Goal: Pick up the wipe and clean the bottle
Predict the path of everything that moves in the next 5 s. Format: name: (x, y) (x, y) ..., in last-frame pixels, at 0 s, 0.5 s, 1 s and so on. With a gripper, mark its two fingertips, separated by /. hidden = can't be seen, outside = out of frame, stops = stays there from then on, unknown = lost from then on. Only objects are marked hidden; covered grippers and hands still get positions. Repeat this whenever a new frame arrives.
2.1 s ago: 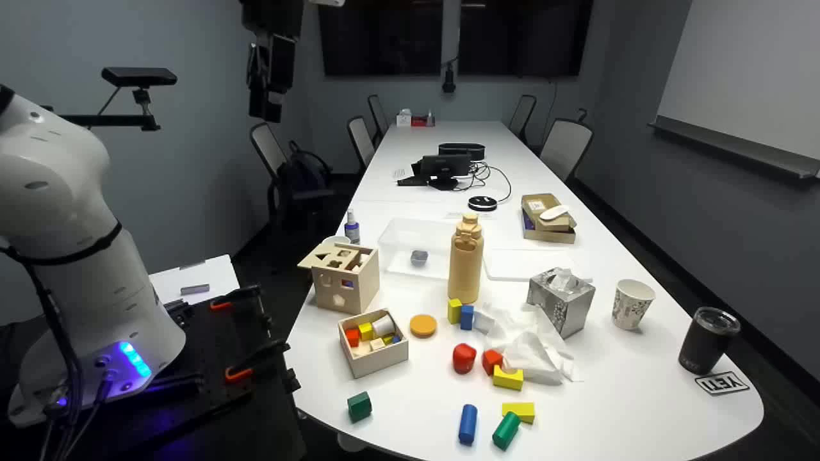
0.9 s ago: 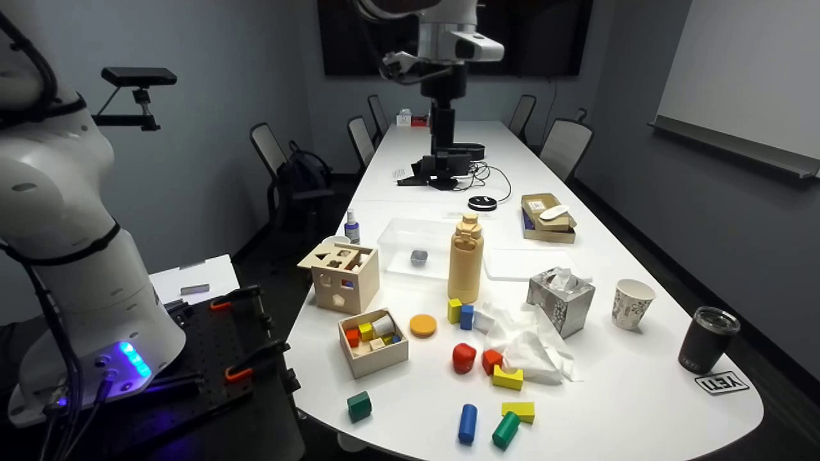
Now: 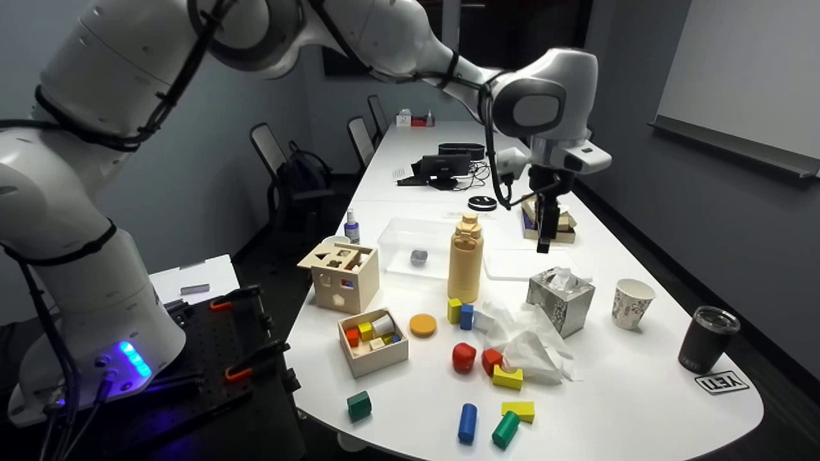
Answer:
white tissue wipe: (534, 355) (534, 355) (534, 355) (534, 356) (535, 356) (548, 340) (548, 280) (526, 220) (489, 206) (469, 216) (469, 223)
gripper: (543, 251)/(539, 230) (548, 313)/(548, 289) (534, 356)/(537, 331) (530, 358)/(532, 341) (539, 346)/(539, 343) (550, 333)/(550, 333) (555, 261)/(555, 261) (532, 193)/(532, 193) (490, 189)/(490, 188) (464, 207)/(464, 207) (468, 212)/(468, 212)

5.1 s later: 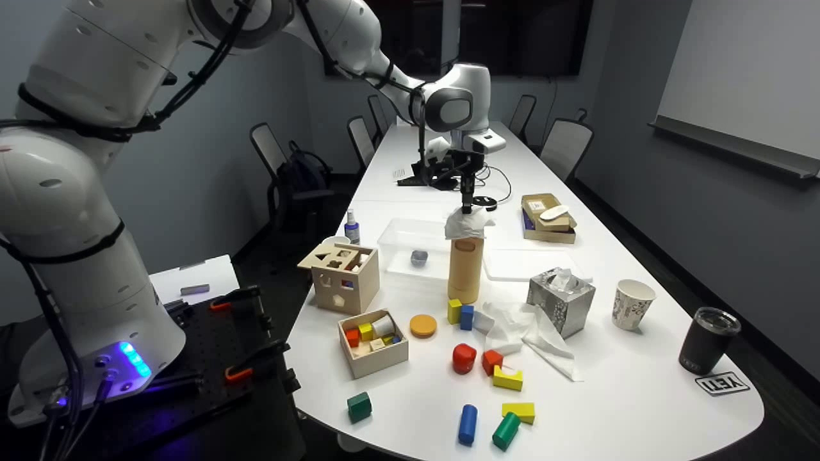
white tissue wipe: (469, 224) (448, 227) (438, 219) (451, 216) (469, 217) (482, 218) (483, 225) (476, 221) (469, 217) (469, 225) (472, 227)
gripper: (468, 212)/(468, 212) (442, 215)/(442, 214) (428, 203)/(428, 203) (447, 197)/(447, 197) (466, 197)/(466, 196) (477, 199)/(477, 199) (480, 206)/(480, 205) (476, 205)/(476, 204) (461, 205)/(462, 205) (466, 212)/(467, 211) (473, 212)/(473, 211)

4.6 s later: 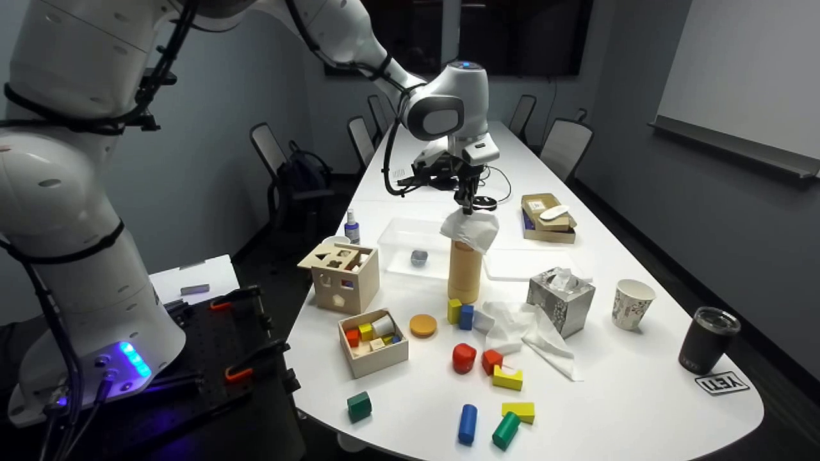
white tissue wipe: (470, 229) (473, 227) (474, 227) (474, 227) (473, 227) (475, 230) (475, 232) (473, 230) (470, 229) (485, 211) (517, 251)
gripper: (469, 213)/(469, 213) (473, 210)/(474, 210) (477, 211)/(478, 211) (473, 210)/(473, 209) (469, 215)/(469, 215) (477, 214)/(477, 214) (475, 216)/(475, 216) (468, 216)/(468, 216) (467, 213)/(467, 213) (479, 189)/(479, 189) (526, 220)/(527, 219)

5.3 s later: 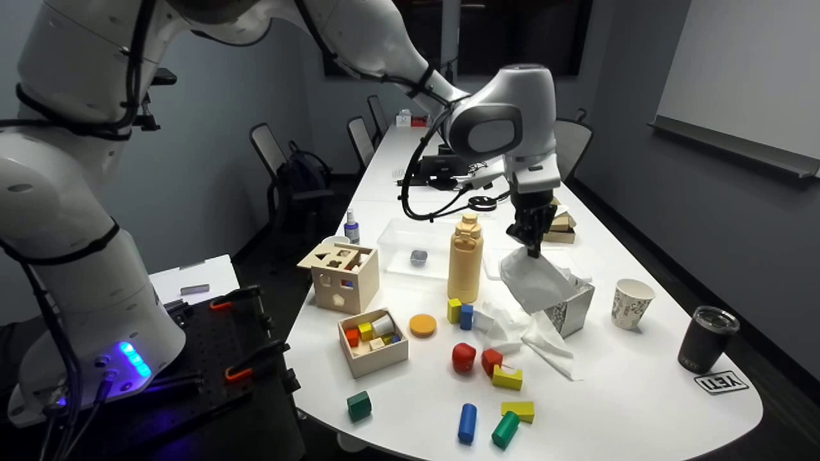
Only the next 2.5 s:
white tissue wipe: (537, 280) (539, 315) (543, 323) (529, 337) stops
gripper: (536, 257)/(536, 256) (538, 299)/(538, 299) (549, 295)/(552, 292) (540, 292)/(555, 278) (529, 230)/(547, 214) (485, 174)/(502, 164)

